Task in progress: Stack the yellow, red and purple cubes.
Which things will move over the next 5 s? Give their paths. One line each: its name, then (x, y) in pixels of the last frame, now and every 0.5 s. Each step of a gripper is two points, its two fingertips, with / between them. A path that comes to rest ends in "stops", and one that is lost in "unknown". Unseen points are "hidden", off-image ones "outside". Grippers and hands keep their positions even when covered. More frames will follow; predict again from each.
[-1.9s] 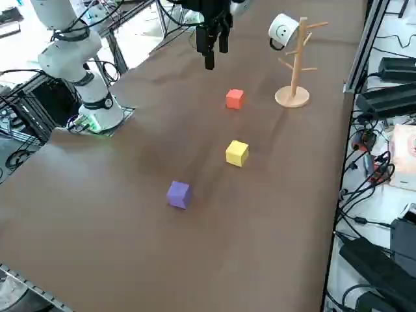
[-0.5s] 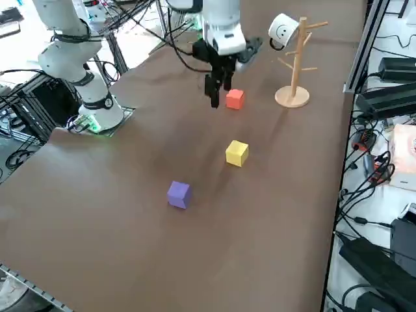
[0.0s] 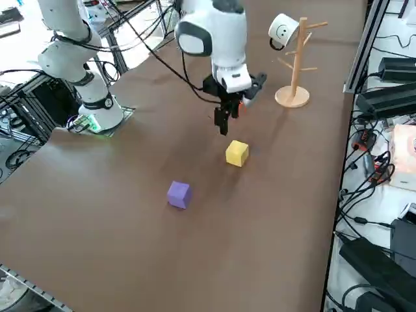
yellow cube: (237, 153) (237, 153) (237, 153) (237, 153) (236, 150) (235, 146) (230, 141) (218, 137) (205, 134) (202, 133) (202, 133)
gripper: (224, 134)/(235, 118) (228, 151)/(238, 134) (231, 156)/(241, 140) (232, 158)/(242, 142) (233, 163)/(243, 146) (235, 160)/(243, 148) (227, 145)/(234, 133) (205, 139)/(211, 128) (199, 139)/(206, 128) (200, 139)/(208, 124) (208, 123)/(216, 109)

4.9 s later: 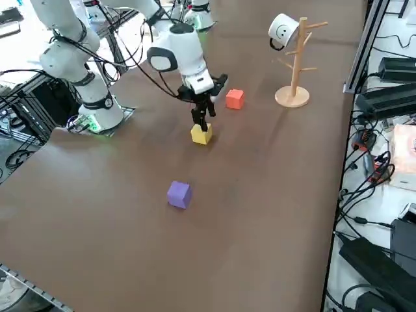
red cube: (235, 99) (235, 99) (235, 99) (236, 99) (237, 99) (238, 99) (233, 96) (224, 97) (209, 112) (202, 120) (201, 121)
gripper: (205, 130)/(213, 115) (220, 101)/(230, 88) (230, 96)/(239, 84) (229, 101)/(239, 89) (230, 103)/(239, 92) (233, 104)/(240, 95) (232, 99)/(239, 92) (215, 104)/(223, 95) (202, 120)/(209, 110) (195, 129)/(203, 118) (195, 128)/(203, 118)

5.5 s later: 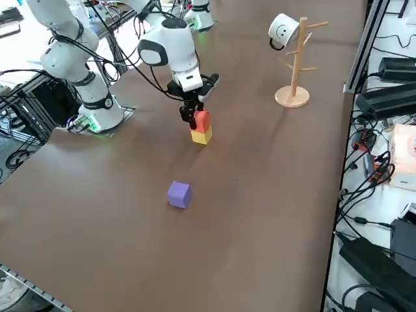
gripper: (194, 128)/(201, 118) (194, 128)/(201, 118) (194, 128)/(201, 118) (192, 129)/(202, 115) (193, 127)/(204, 113) (190, 110)/(201, 95) (176, 142)/(186, 124) (168, 181)/(177, 162) (167, 194)/(177, 174) (174, 197)/(182, 175) (175, 205)/(183, 182)

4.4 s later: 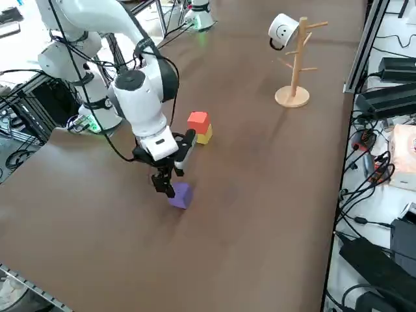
purple cube: (179, 194) (179, 194) (179, 194) (179, 194) (181, 190) (187, 171) (193, 152) (196, 137) (196, 125) (196, 114) (197, 107)
gripper: (172, 196)/(181, 175) (175, 204)/(183, 181) (176, 204)/(183, 181) (176, 203)/(183, 181) (176, 205)/(182, 184) (183, 200)/(187, 184) (196, 168)/(198, 152) (193, 136)/(198, 121) (196, 110)/(203, 97) (192, 113)/(199, 101) (191, 115)/(197, 103)

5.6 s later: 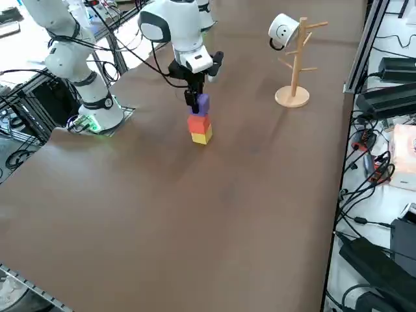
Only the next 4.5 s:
gripper: (196, 112)/(201, 101) (195, 115)/(199, 104) (194, 116)/(199, 105) (193, 117)/(199, 104) (192, 118)/(199, 102) (195, 107)/(203, 91) (196, 67)/(209, 51) (198, 45)/(213, 30) (200, 47)/(215, 31) (201, 44)/(216, 29)

